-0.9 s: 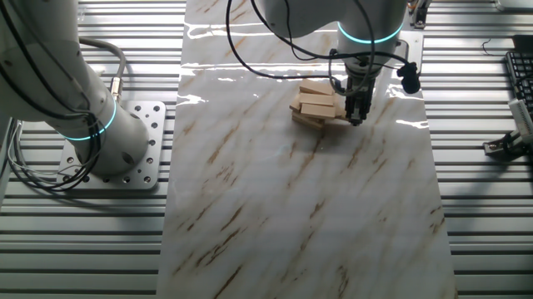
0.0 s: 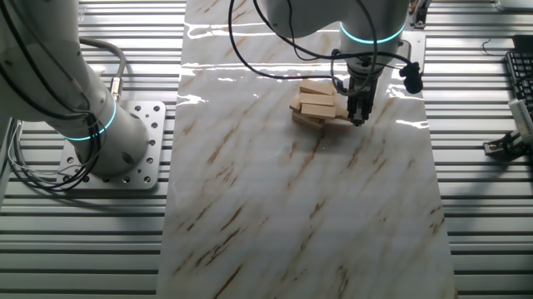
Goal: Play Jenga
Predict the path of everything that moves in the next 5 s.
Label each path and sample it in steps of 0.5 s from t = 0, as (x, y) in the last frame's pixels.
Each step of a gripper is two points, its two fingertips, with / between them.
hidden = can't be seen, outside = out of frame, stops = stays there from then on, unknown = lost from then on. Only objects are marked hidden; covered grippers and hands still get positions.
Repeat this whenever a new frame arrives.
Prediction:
wooden Jenga block: (343, 114) (344, 114) (345, 115) (347, 115) (348, 115) (350, 115) (356, 117) (361, 117) stops
gripper: (357, 114)/(356, 122) (358, 114)/(357, 122) (359, 114)/(358, 122) (361, 114)/(360, 122) (363, 114)/(362, 122) (364, 115)/(363, 123) (369, 115)/(368, 123) (374, 115)/(373, 123) stops

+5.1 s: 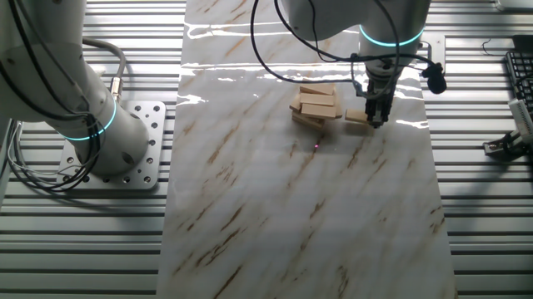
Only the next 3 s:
gripper: (374, 116)/(374, 124) (374, 116)/(374, 124) (374, 113)/(374, 127) (374, 112)/(374, 126) (374, 114)/(374, 120) (374, 109)/(374, 109) (372, 102)/(372, 102)

